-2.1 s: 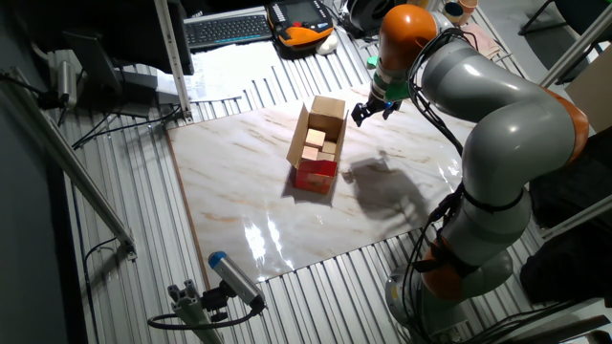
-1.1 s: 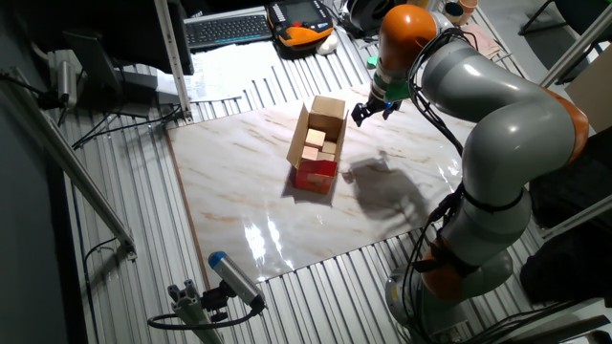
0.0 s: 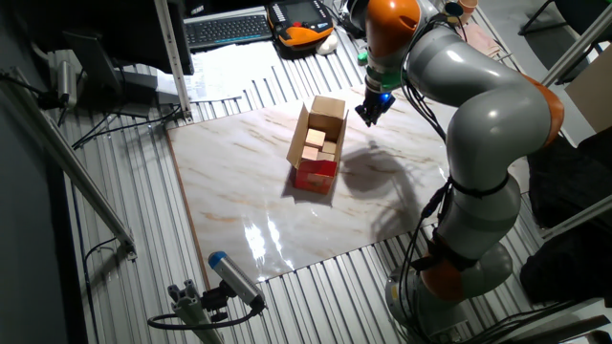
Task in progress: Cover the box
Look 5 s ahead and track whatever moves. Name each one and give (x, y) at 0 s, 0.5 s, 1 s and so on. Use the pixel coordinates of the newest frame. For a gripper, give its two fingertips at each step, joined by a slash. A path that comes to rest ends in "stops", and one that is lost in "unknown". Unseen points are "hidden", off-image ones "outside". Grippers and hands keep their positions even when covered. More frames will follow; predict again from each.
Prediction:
gripper: (365, 124)/(372, 122) (369, 123)/(369, 123) (369, 123)/(369, 123) (369, 123)/(369, 123) (368, 123)/(368, 123) (363, 113)/(363, 113) (356, 96)/(356, 96) (348, 90)/(348, 90) stops

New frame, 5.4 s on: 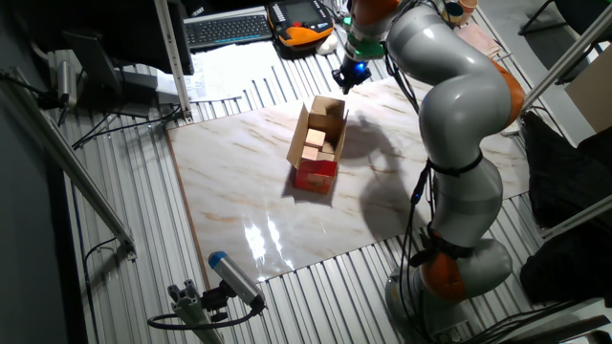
gripper: (344, 92)/(344, 92) (340, 88)/(340, 88) (334, 84)/(334, 84) (330, 91)/(330, 91) (326, 96)/(326, 96) (329, 97)/(329, 97) (333, 93)/(333, 93) (331, 87)/(331, 87) (330, 96)/(330, 96) (331, 102)/(331, 102) (332, 106)/(332, 106)

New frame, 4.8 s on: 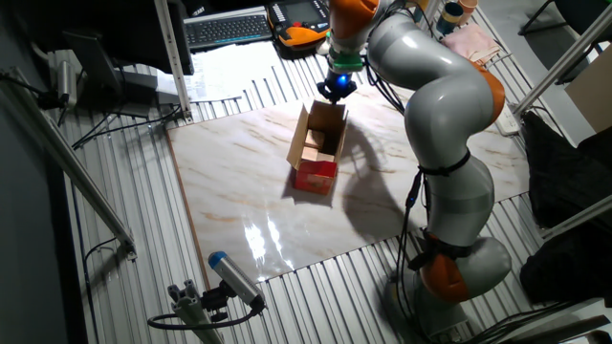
gripper: (331, 104)/(331, 104) (333, 108)/(333, 108) (333, 111)/(333, 111) (333, 114)/(333, 114) (331, 115)/(331, 115) stops

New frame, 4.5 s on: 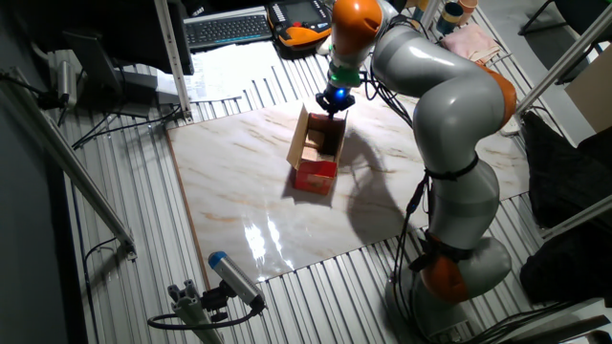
gripper: (329, 116)/(329, 116) (328, 117)/(328, 117) (327, 120)/(327, 120) (325, 122)/(325, 122) (325, 122)/(325, 122) (330, 119)/(330, 119) (334, 118)/(334, 118) (336, 117)/(336, 117) (336, 117)/(336, 117) (336, 124)/(336, 124) (337, 138)/(337, 138)

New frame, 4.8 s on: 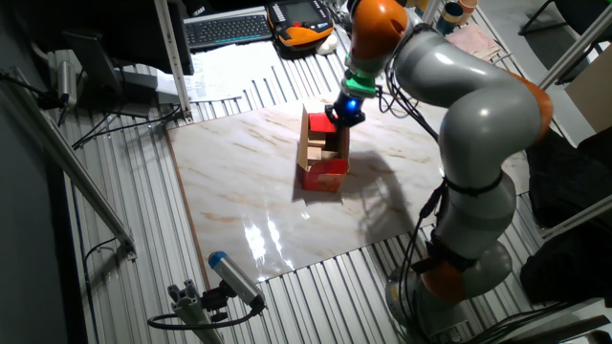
gripper: (336, 132)/(336, 132) (339, 135)/(339, 135) (336, 123)/(336, 123) (334, 127)/(334, 127) (334, 142)/(334, 142) (334, 144)/(334, 144) (335, 152)/(335, 152) (337, 159)/(337, 159) (335, 162)/(335, 162) (330, 158)/(330, 158) (325, 161)/(325, 161)

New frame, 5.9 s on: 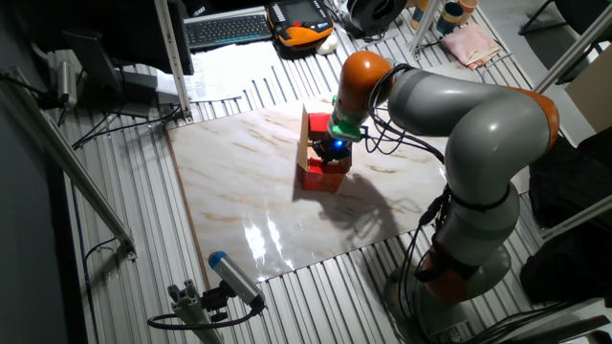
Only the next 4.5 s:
gripper: (323, 162)/(323, 162) (329, 156)/(329, 156) (336, 154)/(336, 154) (336, 154)/(336, 154) (336, 153)/(336, 153) (330, 152)/(330, 152) (313, 150)/(313, 150) (311, 149)/(311, 149) (312, 149)/(312, 149) (301, 150)/(301, 150)

